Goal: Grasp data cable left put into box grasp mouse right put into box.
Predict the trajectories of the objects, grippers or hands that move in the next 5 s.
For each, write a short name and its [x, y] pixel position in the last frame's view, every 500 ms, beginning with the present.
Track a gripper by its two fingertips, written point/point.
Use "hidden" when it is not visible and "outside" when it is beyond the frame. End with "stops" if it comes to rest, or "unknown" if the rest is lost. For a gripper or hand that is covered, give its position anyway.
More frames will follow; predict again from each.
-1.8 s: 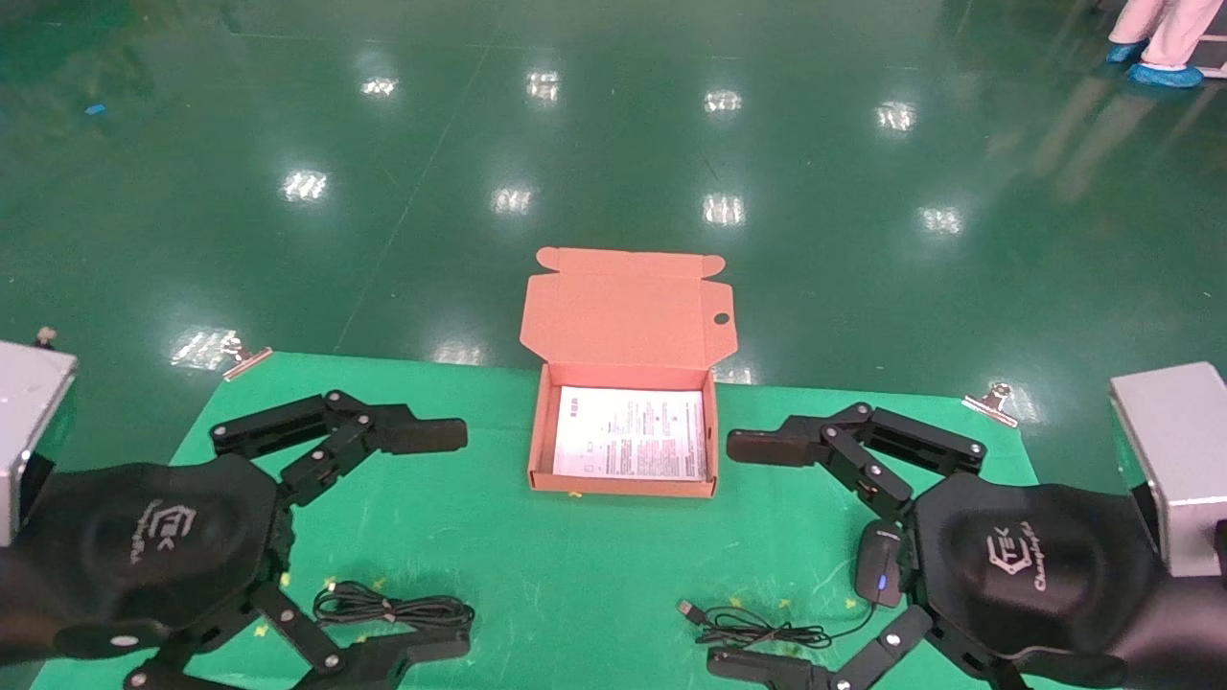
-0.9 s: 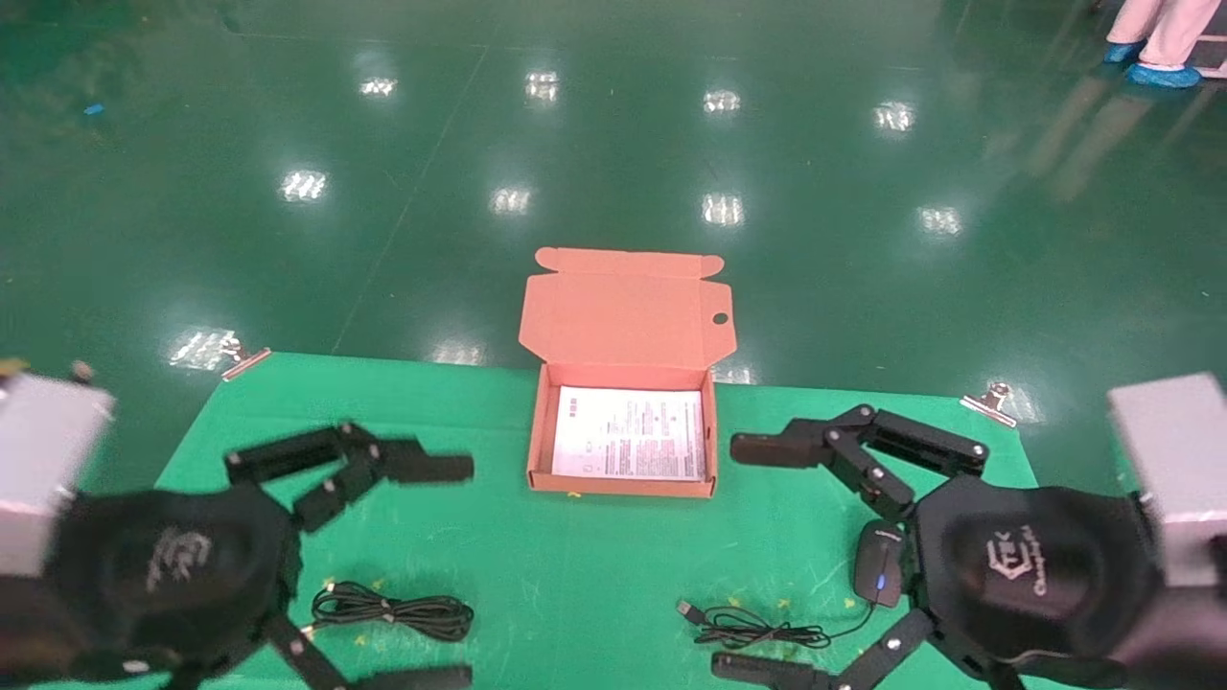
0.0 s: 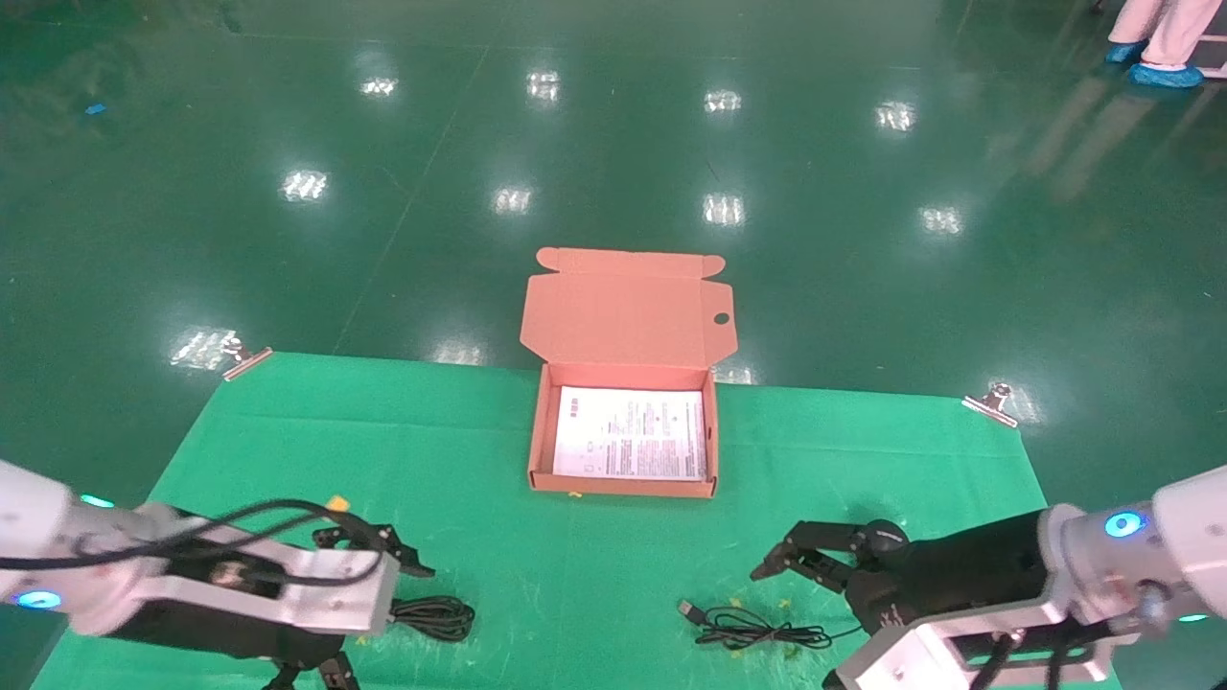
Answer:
black coiled data cable: [397, 611] [397, 611] [397, 611] [397, 611] [397, 610] [396, 607] [395, 604] [370, 598] [390, 433] [430, 284] [445, 264]
black wired mouse: [880, 562] [880, 562] [880, 562] [880, 562] [880, 562] [880, 562] [880, 562] [871, 558] [732, 397] [650, 299] [645, 291]
robot's left gripper: outside/[444, 603] [387, 681]/[409, 589] [384, 673]/[392, 592] [375, 658]/[376, 583] [374, 654]/[375, 585] [378, 644]/[379, 594] [381, 631]/[382, 608] [370, 621]/[371, 610] [340, 493]/[341, 483] [411, 323]/[410, 313] [430, 261]/[429, 252]
robot's right gripper: [813, 683]/[762, 585] [843, 675]/[789, 597] outside/[784, 615] [808, 679]/[778, 602] [805, 675]/[777, 602] [800, 667]/[778, 610] [792, 654]/[780, 624] [794, 622]/[791, 612] [777, 401]/[777, 396] [653, 214]/[653, 208] [616, 162]/[616, 156]

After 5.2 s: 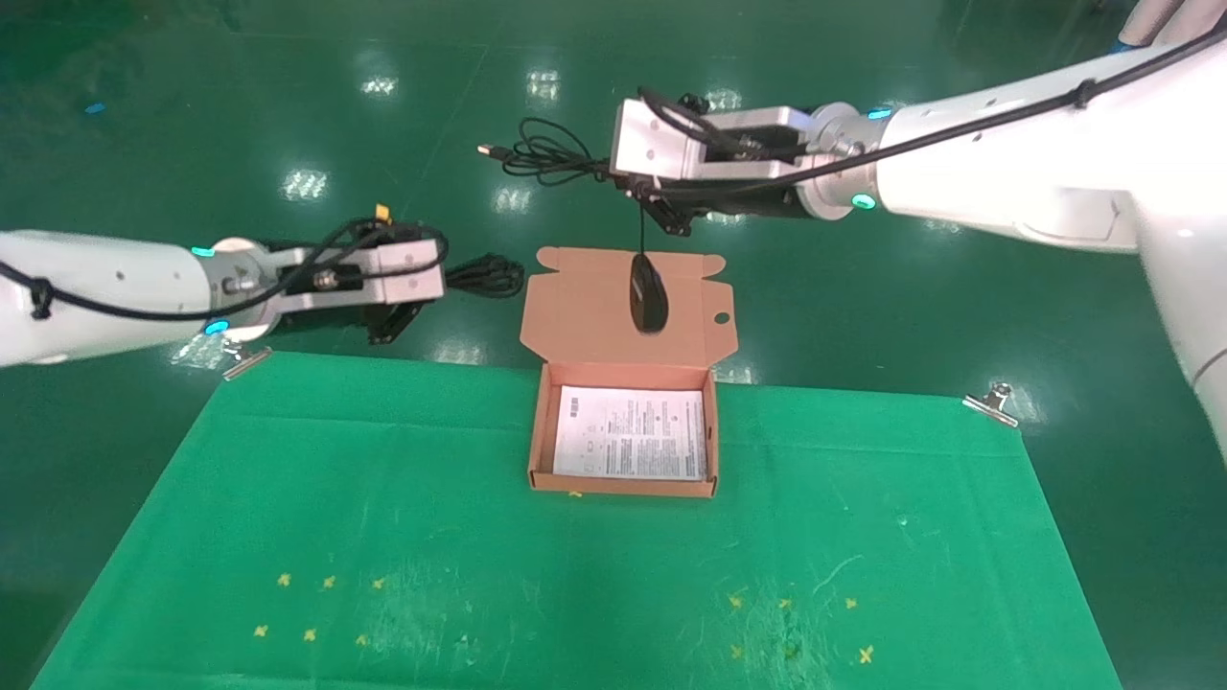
black coiled data cable: [443, 280] [377, 329] [336, 351] [338, 351] [398, 359] [503, 373] [613, 387] [615, 395] [615, 414] stops
black wired mouse: [648, 293] [619, 366] [603, 434] [591, 437] [602, 447] [610, 453] stops
robot's left gripper: [432, 266]/[431, 256] [392, 328]/[391, 319] [323, 366]/[323, 357] [316, 371]/[316, 361] [422, 376]/[421, 367] [526, 375]/[526, 367] [564, 379]/[564, 371] [601, 393]/[601, 385] [593, 362]/[594, 341] [575, 336]/[570, 283] [575, 409]/[550, 338]
robot's right gripper: [610, 161]/[611, 155] [602, 234]/[602, 228] [574, 330]/[574, 325] [605, 380]/[606, 376] [668, 366]/[673, 351] [760, 338]/[772, 305] [801, 350]/[820, 302] [831, 385]/[854, 315] [830, 346]/[856, 269] [811, 306]/[841, 227] [748, 412]/[779, 336]

